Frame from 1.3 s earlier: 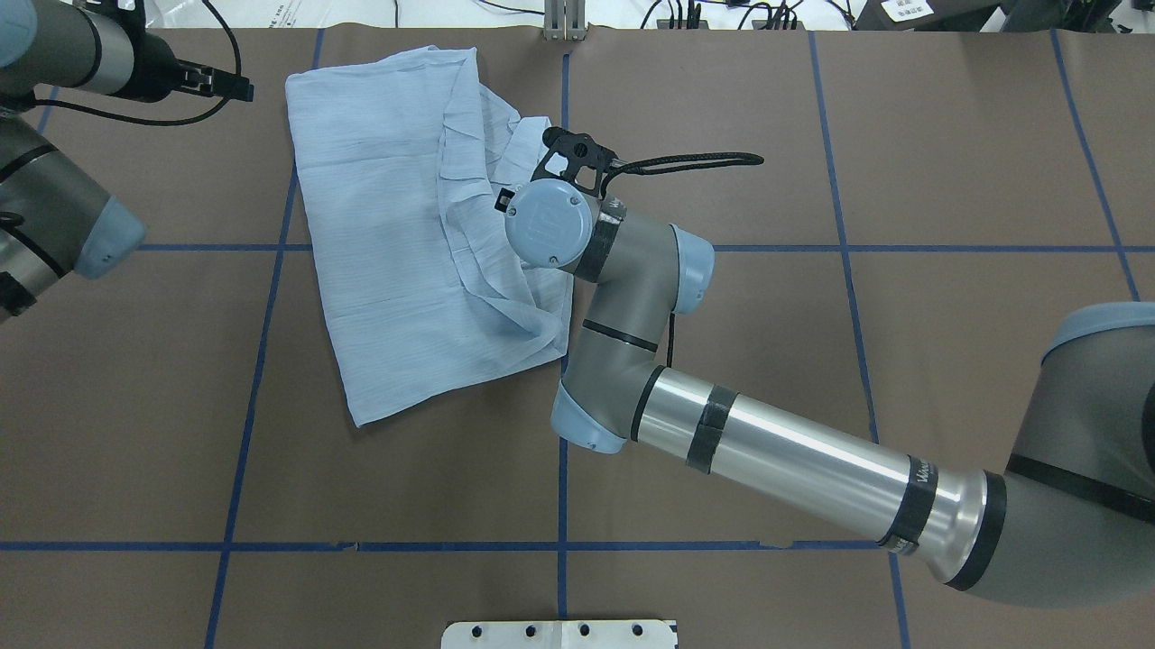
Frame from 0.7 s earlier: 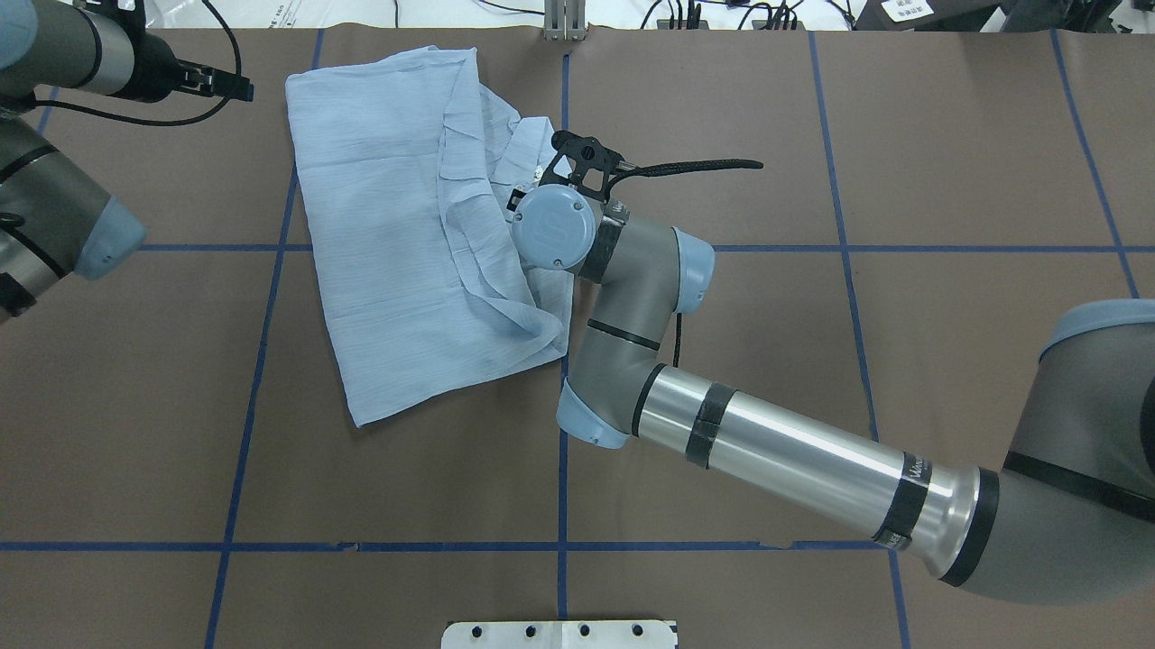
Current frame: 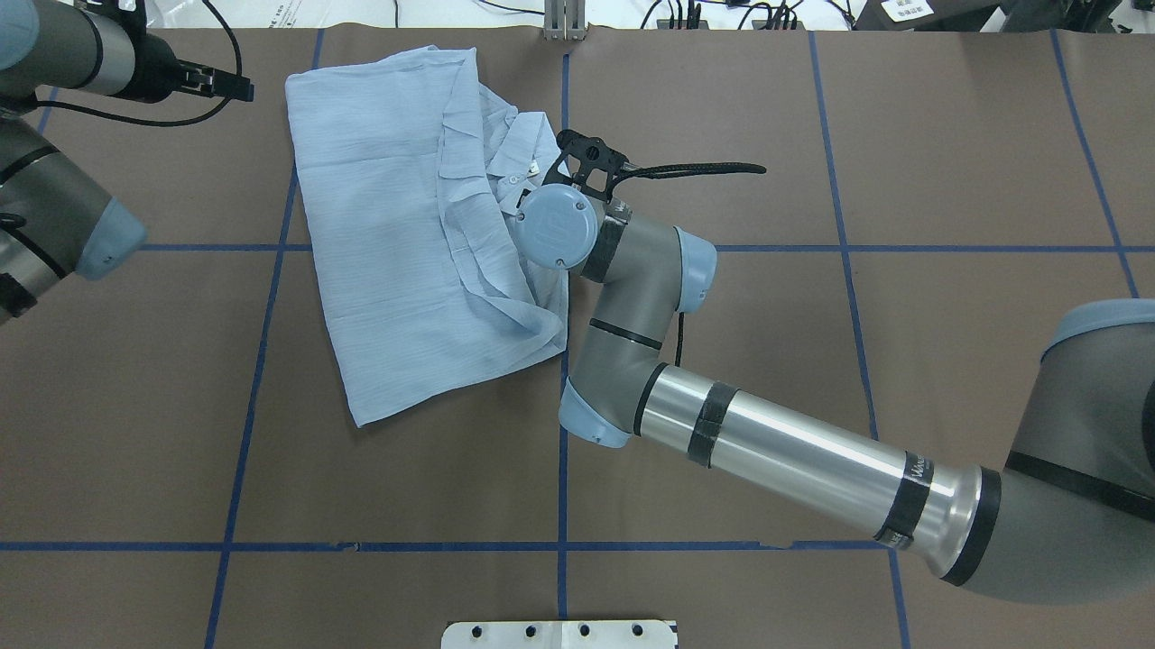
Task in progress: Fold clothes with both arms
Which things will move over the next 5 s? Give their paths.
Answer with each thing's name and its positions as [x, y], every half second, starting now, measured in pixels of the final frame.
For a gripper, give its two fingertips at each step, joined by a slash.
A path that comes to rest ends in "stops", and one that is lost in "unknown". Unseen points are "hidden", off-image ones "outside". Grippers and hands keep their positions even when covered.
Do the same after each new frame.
light blue shirt: [422, 234] [466, 247] [510, 259] [554, 271] stops
robot's right gripper: [567, 217]/[568, 217] [601, 228]/[602, 229] [676, 270]/[678, 271] [709, 289]/[712, 290] [626, 269]/[673, 280] [567, 251]/[639, 255] [560, 257]/[630, 239] [557, 297]/[621, 271] [564, 338]/[611, 307] [573, 365]/[602, 343] [595, 352]/[596, 352]

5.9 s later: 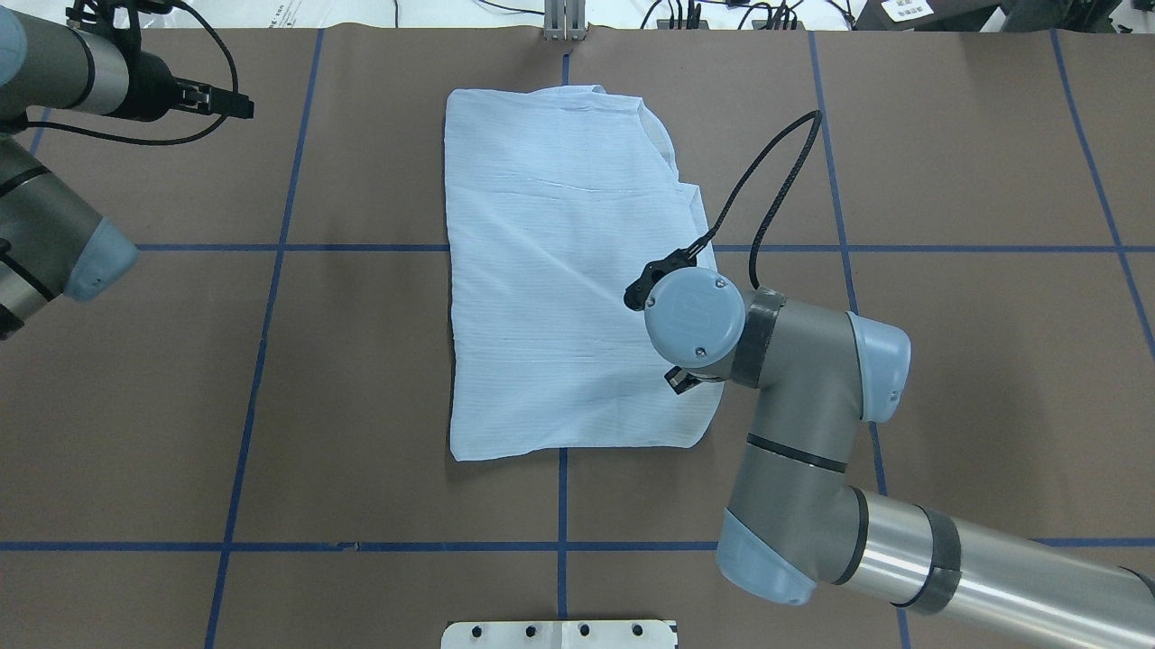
robot's left gripper: [191, 97]/[252, 110] [194, 98]/[255, 111] [253, 183]/[311, 192] [377, 357]/[439, 354] [424, 437]/[486, 428] [444, 445]/[479, 439] [442, 446]/[476, 441] [454, 444]/[479, 441] [468, 440]/[468, 440] stops
robot's right gripper: [721, 362]/[721, 362] [692, 351]/[727, 331] [634, 332]/[703, 318] [657, 336]/[729, 332] [663, 338]/[735, 336] [663, 339]/[735, 337] [662, 341]/[735, 338] [662, 344]/[734, 341] [653, 360]/[724, 362] [625, 414]/[686, 440] [629, 422]/[676, 457]

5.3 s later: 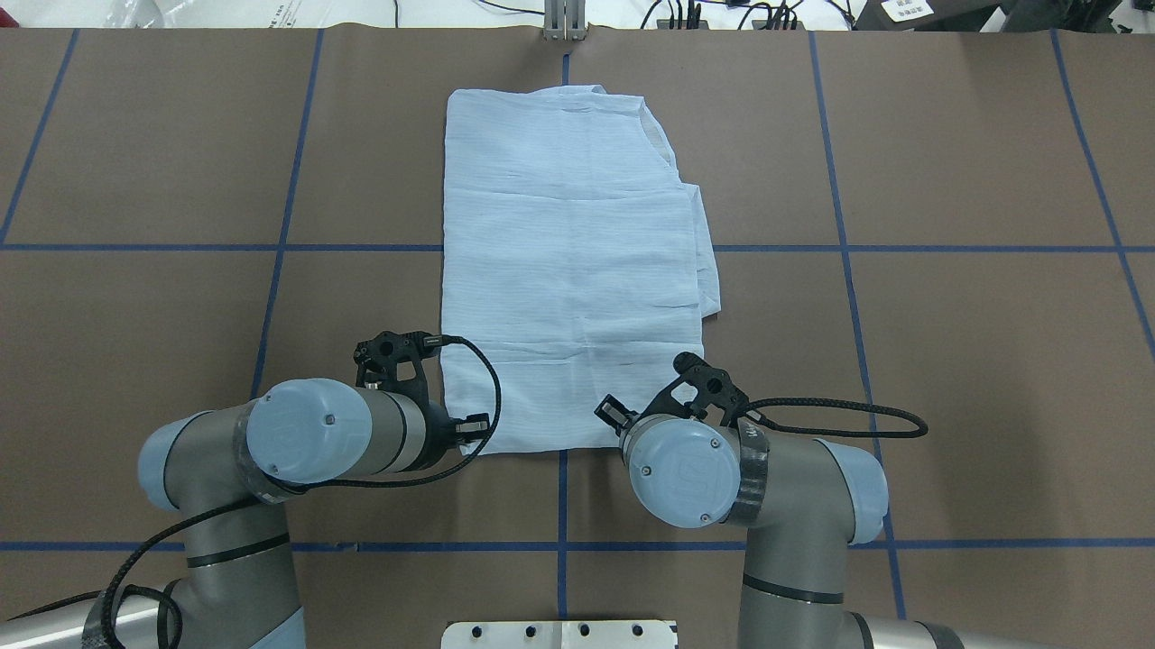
light blue shirt: [570, 274] [570, 274] [570, 274] [570, 274] [570, 274] [572, 277] [580, 323] [591, 391] [590, 370] [588, 354] [585, 337]
robot's left gripper: [468, 434]/[468, 434] [468, 434]/[468, 434] [468, 435]/[468, 435] [468, 435]/[468, 435] [468, 434]/[468, 434] [479, 433]/[480, 433] [484, 471]/[485, 471] [453, 515]/[454, 515] [451, 449]/[452, 449] [443, 324]/[443, 324] [462, 251]/[462, 251]
robot's right gripper: [621, 419]/[664, 454] [620, 419]/[658, 450] [621, 417]/[660, 449] [620, 417]/[655, 446] [628, 426]/[630, 427] [629, 420]/[630, 421] [651, 479]/[652, 480] [669, 506]/[671, 507] [630, 424]/[632, 425] [622, 341]/[623, 342] [620, 290]/[622, 291]

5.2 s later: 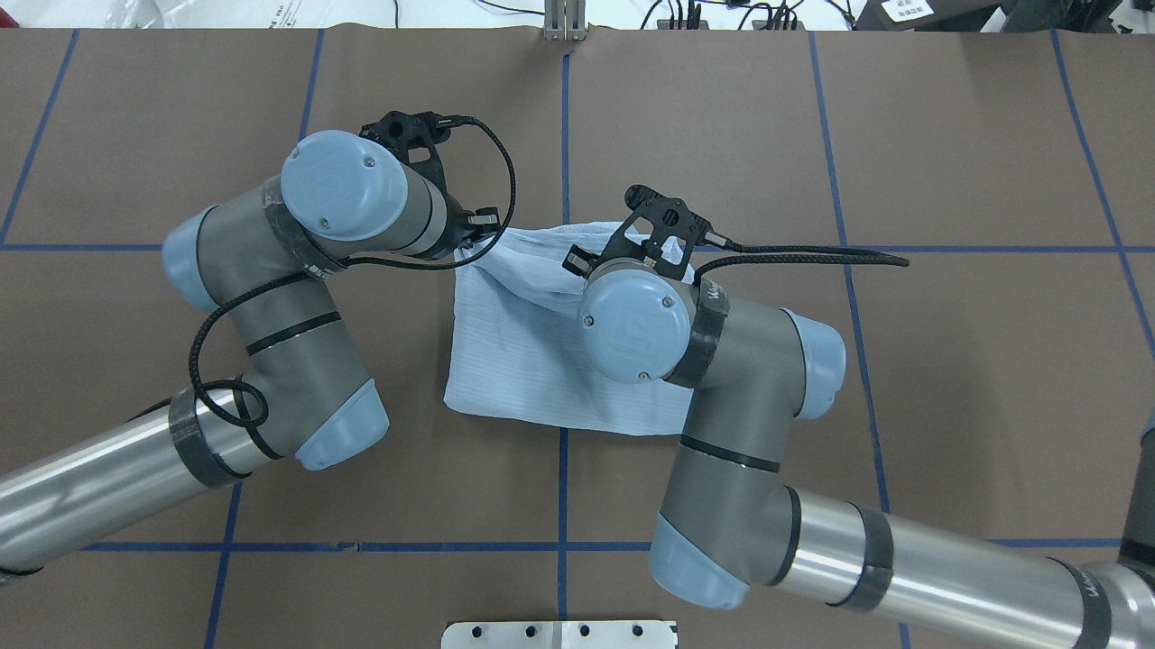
light blue shirt: [585, 332] [583, 322] [582, 315] [580, 309] stops
robot's left gripper: [467, 241]/[467, 241] [468, 229]/[469, 229] [462, 229]/[468, 229] [422, 206]/[464, 208] [380, 203]/[442, 210] [370, 193]/[432, 204] [365, 193]/[426, 204] [348, 201]/[410, 212] [224, 229]/[293, 253] outside/[64, 252] outside
robot's right gripper: [616, 275]/[617, 276] [609, 241]/[610, 242] [615, 223]/[617, 224] [596, 193]/[635, 209] [552, 240]/[614, 261] [530, 240]/[590, 256] [581, 190]/[639, 199] [628, 138]/[692, 139] [828, 102]/[905, 84] [1115, 162]/outside outside

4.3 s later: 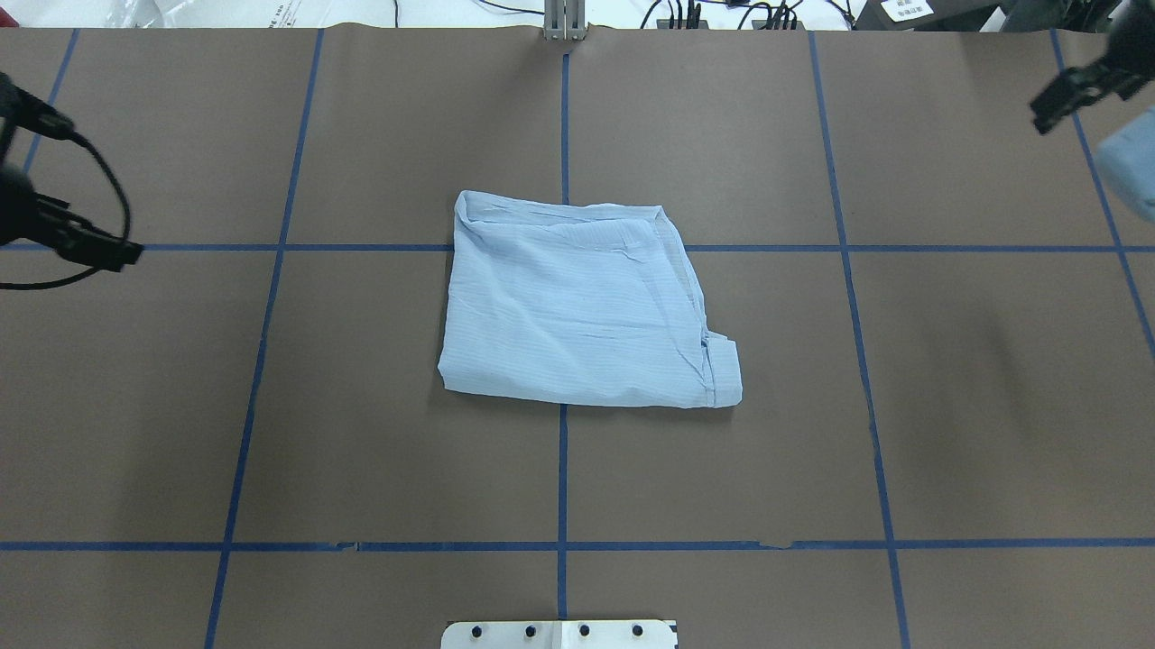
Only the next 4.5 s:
robot's left gripper: [73, 213]/[143, 253] outside outside outside outside outside outside outside outside outside
robot's right gripper: [1033, 128]/[1109, 97] outside outside outside outside outside outside stops

